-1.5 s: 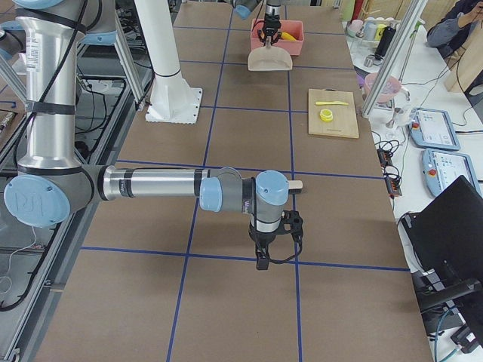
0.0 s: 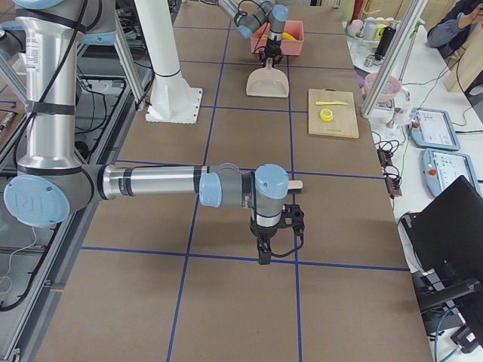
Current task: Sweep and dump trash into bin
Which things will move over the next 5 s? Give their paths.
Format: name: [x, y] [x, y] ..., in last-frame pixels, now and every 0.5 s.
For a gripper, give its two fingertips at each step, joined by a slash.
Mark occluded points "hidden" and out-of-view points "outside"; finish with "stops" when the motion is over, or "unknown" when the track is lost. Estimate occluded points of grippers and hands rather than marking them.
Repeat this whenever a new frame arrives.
robot's left gripper: [270, 72]/[264, 71] [280, 64]/[265, 63] [291, 47]/[277, 48] [299, 23]/[288, 28] [289, 8]/[284, 14] outside/[274, 3] outside/[271, 0] outside/[266, 3] stops

